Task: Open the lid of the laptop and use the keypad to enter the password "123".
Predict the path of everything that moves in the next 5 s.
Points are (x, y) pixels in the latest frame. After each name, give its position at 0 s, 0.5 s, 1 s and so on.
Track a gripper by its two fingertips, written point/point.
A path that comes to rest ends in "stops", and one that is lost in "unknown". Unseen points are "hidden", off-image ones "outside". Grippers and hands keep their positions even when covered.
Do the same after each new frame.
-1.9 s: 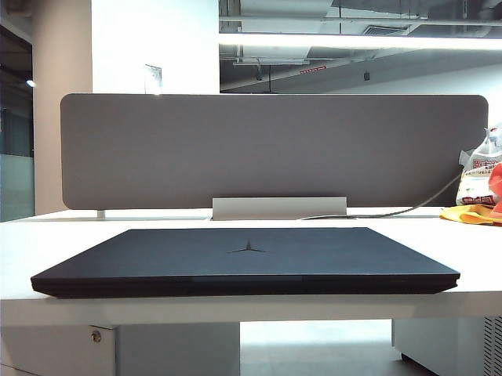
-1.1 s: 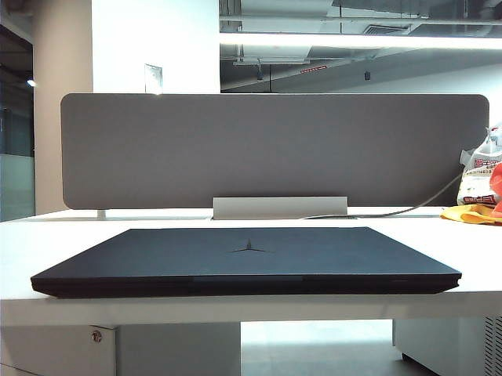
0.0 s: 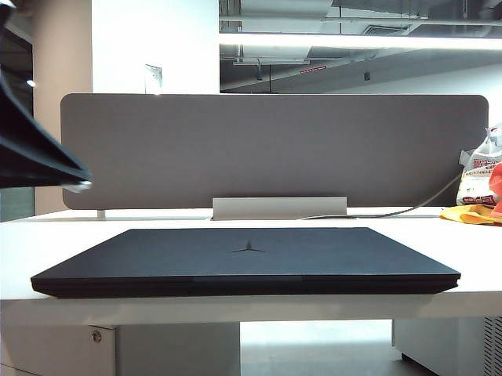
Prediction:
robot's left gripper: (80, 172)/(81, 171) (120, 180)/(121, 179) (140, 194)/(151, 180) (185, 212)/(209, 175) (213, 265)/(253, 201) (233, 291)/(267, 225) (260, 294)/(284, 237) (274, 290)/(292, 247) (270, 287)/(281, 265) (277, 266)/(282, 255) (264, 204)/(266, 200)
robot's right gripper: outside outside outside (476, 37)/(476, 37) (432, 54)/(432, 54) (432, 53)/(432, 53) (433, 53)/(433, 53) (433, 53)/(433, 53) (438, 59)/(438, 59) stops

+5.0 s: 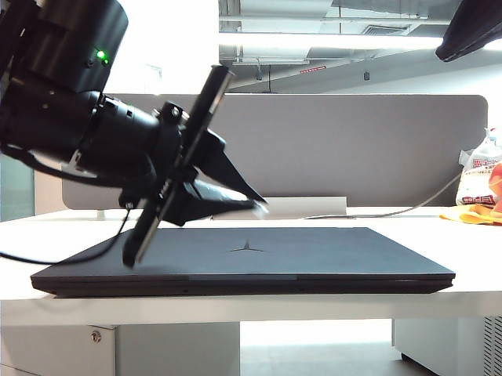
black laptop: (244, 263) (244, 263) (244, 263) (244, 263) (244, 263) (244, 262) (244, 260) (242, 231) (245, 199) (246, 190) (246, 190)
robot's left gripper: (264, 204)/(266, 200) (248, 269)/(269, 224) (254, 272)/(270, 227) (251, 303)/(266, 266) (259, 281)/(266, 259) (256, 275)/(265, 255) (283, 246)/(290, 229) (247, 177)/(252, 166) (262, 91)/(267, 83) (286, 62)/(290, 51) (231, 161)/(232, 161)
robot's right gripper: (438, 60)/(438, 60) (442, 64)/(442, 64) (443, 72)/(443, 72) (440, 87)/(440, 87) (439, 89)/(439, 89) (438, 89)/(438, 89) (439, 90)/(439, 90) (442, 103)/(442, 103) (445, 105)/(445, 105) (446, 107)/(446, 107) (440, 103)/(440, 103)

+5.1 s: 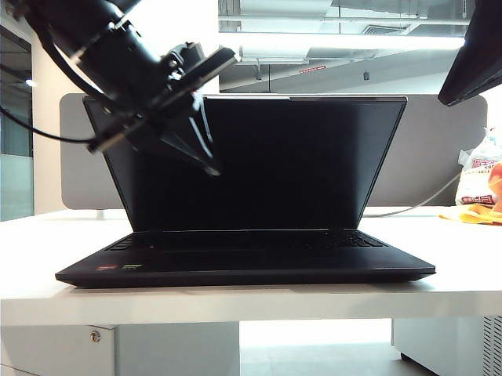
robot's left gripper: (218, 165)/(219, 164) (201, 123)/(202, 123) (197, 136)/(198, 136) (197, 153)/(198, 153) (183, 153)/(184, 153) (192, 138)/(193, 138) (195, 131)/(196, 131) (195, 128)/(195, 128) (203, 135)/(204, 135) (202, 134)/(203, 134) (198, 132)/(199, 132)
robot's right gripper: (440, 103)/(440, 103) (439, 91)/(439, 91) outside outside outside outside outside outside outside stops

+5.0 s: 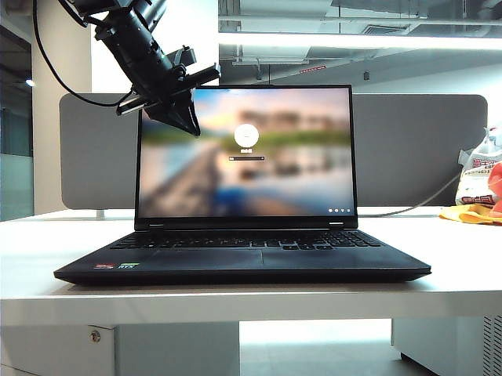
robot's left gripper: (198, 132)/(199, 131) (203, 90)/(203, 90) (147, 36)/(148, 35) (134, 58)/(135, 57) (136, 65)/(137, 64) outside outside outside outside stops
robot's right gripper: outside outside (387, 102)/(387, 102) (361, 182)/(361, 182) (330, 206)/(330, 206) (337, 218)/(337, 218) (330, 239)/(330, 239) (329, 243)/(329, 243) (343, 226)/(343, 226) (348, 241)/(348, 241) (348, 243)/(348, 243)

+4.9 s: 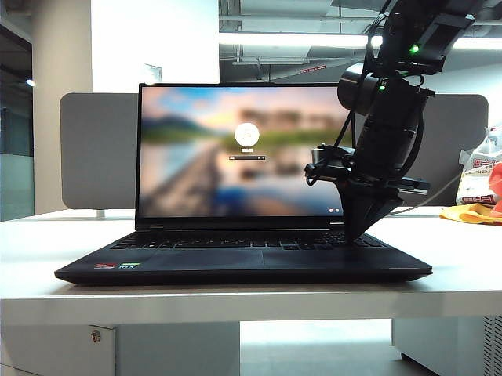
robot's right gripper: (348, 243)/(348, 243) (348, 228)/(348, 228) (359, 241)/(359, 241) (353, 204)/(353, 204) (356, 155)/(356, 155) (403, 116)/(403, 116) (492, 145)/(492, 145) (500, 147)/(500, 147) stops

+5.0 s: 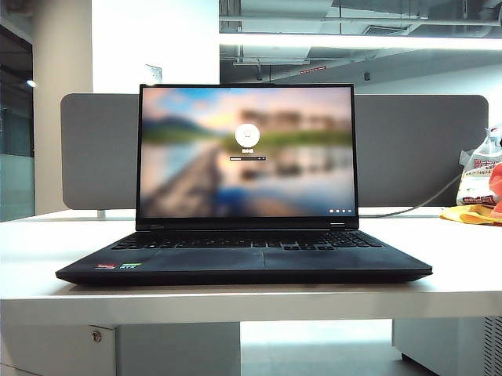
robot's right gripper: outside (500, 147)/(500, 147) (500, 147)/(500, 147) (500, 147)/(500, 147) outside outside outside outside outside outside outside

